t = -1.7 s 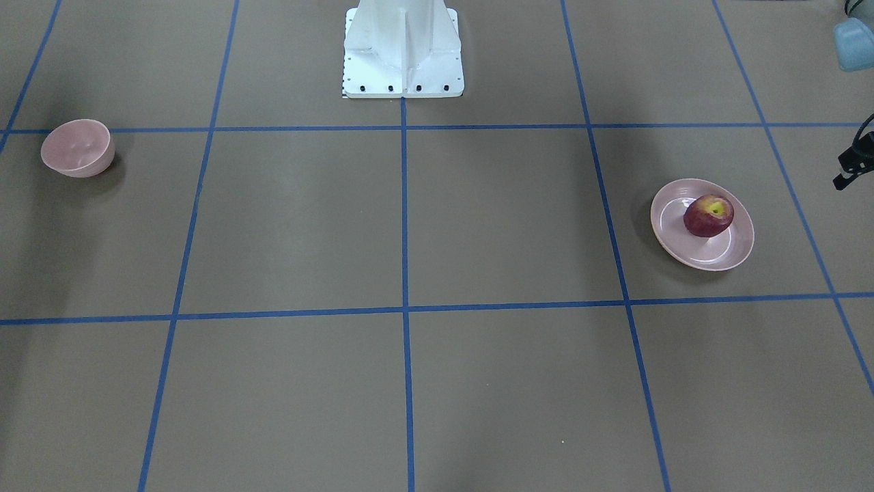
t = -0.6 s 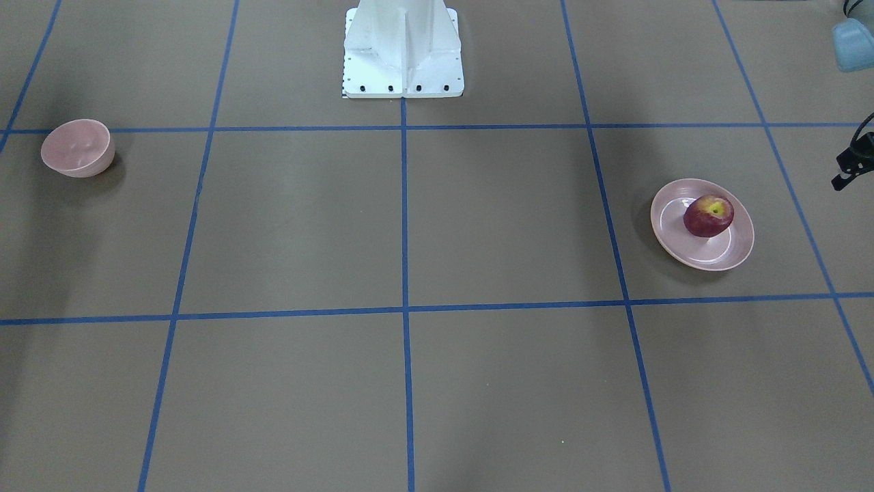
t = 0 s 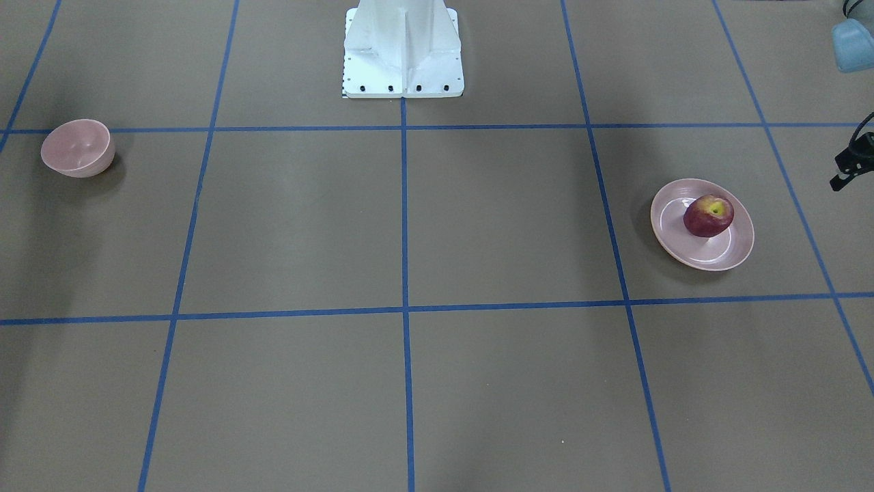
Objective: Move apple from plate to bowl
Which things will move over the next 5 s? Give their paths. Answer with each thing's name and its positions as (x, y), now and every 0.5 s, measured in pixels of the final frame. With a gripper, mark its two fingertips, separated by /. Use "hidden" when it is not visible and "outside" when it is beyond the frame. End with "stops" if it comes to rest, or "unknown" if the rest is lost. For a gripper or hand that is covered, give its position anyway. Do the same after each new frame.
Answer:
pink bowl: (78, 148) (78, 148) (78, 148) (78, 148) (78, 148) (78, 148) (80, 147) (83, 145) (96, 150) (129, 171) (190, 186)
robot's left gripper: outside/(835, 188) outside/(835, 194) (871, 209)/(821, 207) (826, 214)/(778, 213) (820, 213)/(772, 212) (823, 214)/(775, 213) (824, 212)/(775, 211) (825, 211)/(776, 210) (782, 214)/(734, 213) (743, 209)/(696, 208) (739, 208)/(693, 208)
robot's right gripper: outside outside outside (15, 158)/outside (51, 148)/(6, 162) (61, 148)/(21, 161) (54, 155)/(39, 159) (57, 152)/(55, 152) (69, 161)/(68, 161) (104, 182)/(102, 183) (177, 200)/(175, 201)

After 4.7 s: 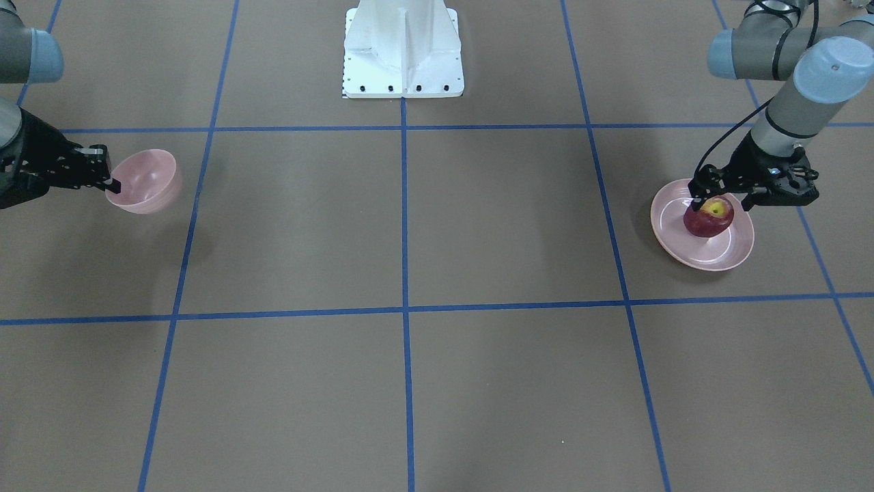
pink bowl: (143, 180) (225, 190) (307, 201) (383, 211) (397, 221) (400, 227) (400, 230) stops
red apple: (709, 216) (708, 216) (707, 216) (703, 215) (659, 216) (599, 211) (536, 205) (472, 199) (439, 213) (412, 229) (400, 236)
robot's left gripper: (742, 208)/(695, 207) (738, 209)/(692, 209) (729, 212)/(684, 212) (720, 213)/(682, 213) (682, 209)/(642, 208) (609, 204)/(567, 206) (545, 187)/(503, 191) (491, 187)/(449, 190) (439, 207)/(396, 212) (423, 227)/(382, 231) (422, 227)/(382, 231)
robot's right gripper: (122, 190)/(120, 190) (225, 205)/(224, 206) (304, 206)/(302, 206) (354, 214)/(352, 215) (371, 225)/(369, 225) (375, 226)/(373, 226) (387, 224)/(355, 226) (324, 215)/(276, 218) (202, 212)/(153, 219) (171, 211)/(122, 219) (169, 211)/(120, 219)

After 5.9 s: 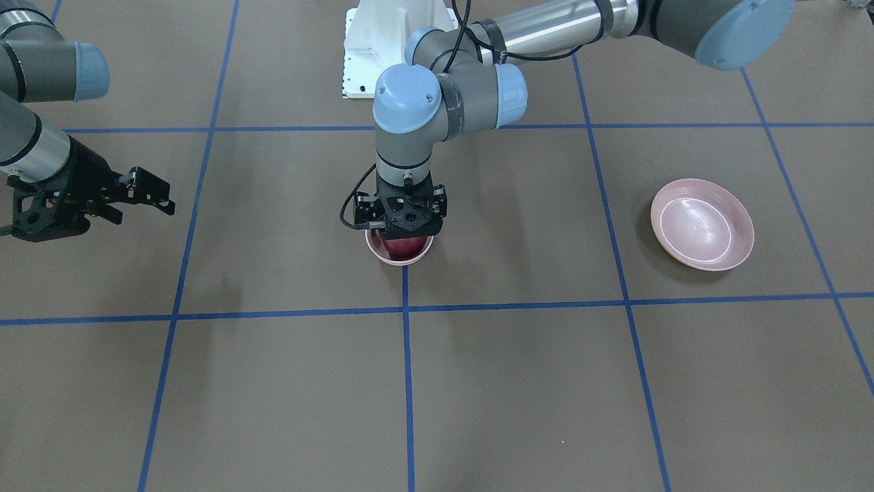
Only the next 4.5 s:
robot's left gripper: (425, 225)/(377, 229) (461, 212)/(412, 213) (624, 201)/(571, 193) (812, 206)/(753, 198) outside/(833, 213) outside/(838, 203) outside/(837, 189) outside/(836, 187) outside/(846, 176) outside/(847, 174)
robot's right gripper: (173, 211)/(124, 219) (150, 215)/(100, 223) (68, 223)/(13, 234) outside outside outside outside outside outside outside

